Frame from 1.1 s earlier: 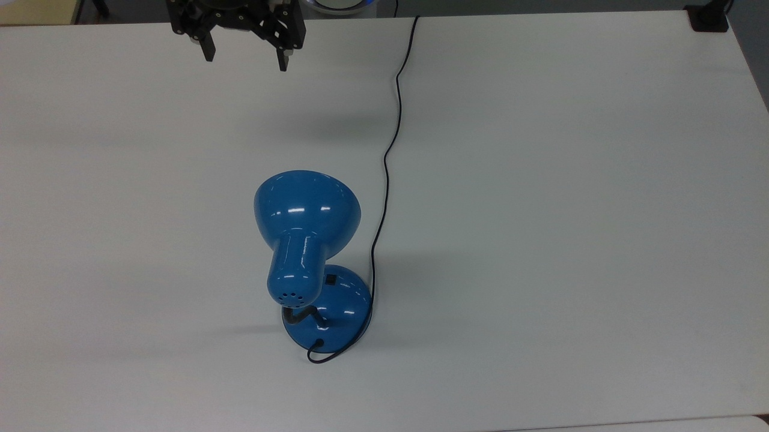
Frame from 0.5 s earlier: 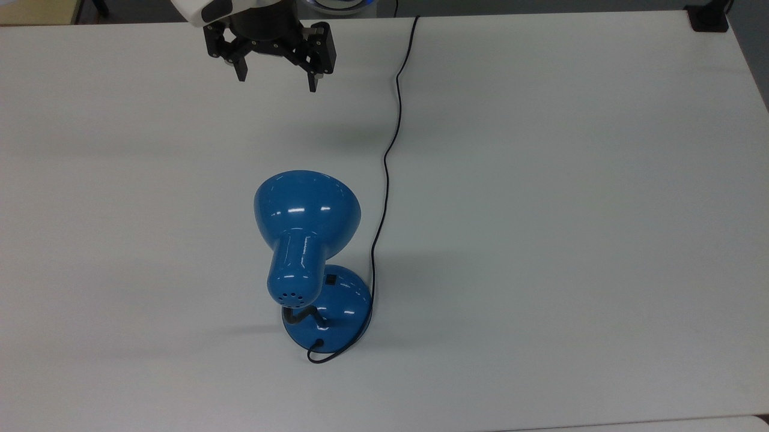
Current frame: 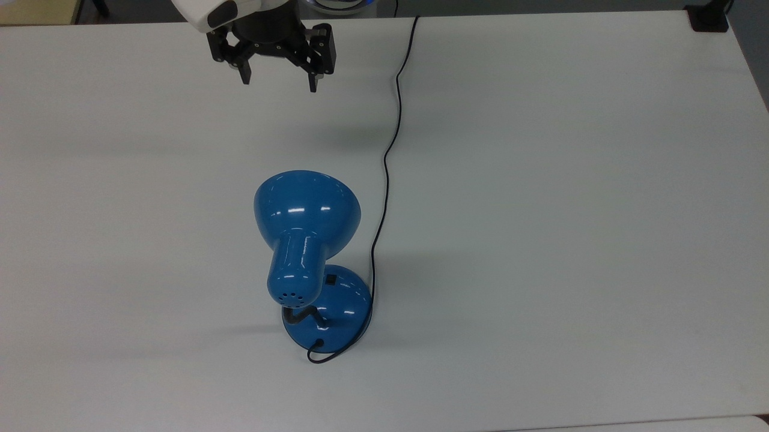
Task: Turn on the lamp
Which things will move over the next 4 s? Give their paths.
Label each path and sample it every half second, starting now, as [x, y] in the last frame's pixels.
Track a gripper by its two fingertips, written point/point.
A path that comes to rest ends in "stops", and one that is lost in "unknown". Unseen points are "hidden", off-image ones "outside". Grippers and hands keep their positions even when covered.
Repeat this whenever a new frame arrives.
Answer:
gripper: [250, 79]/[310, 86] [284, 123]/[285, 123] [303, 200]/[304, 200] [316, 247]/[316, 247] [328, 275]/[329, 275] [335, 284]/[336, 284] [335, 286]/[335, 286] [314, 223]/[315, 223] [268, 76]/[305, 79]

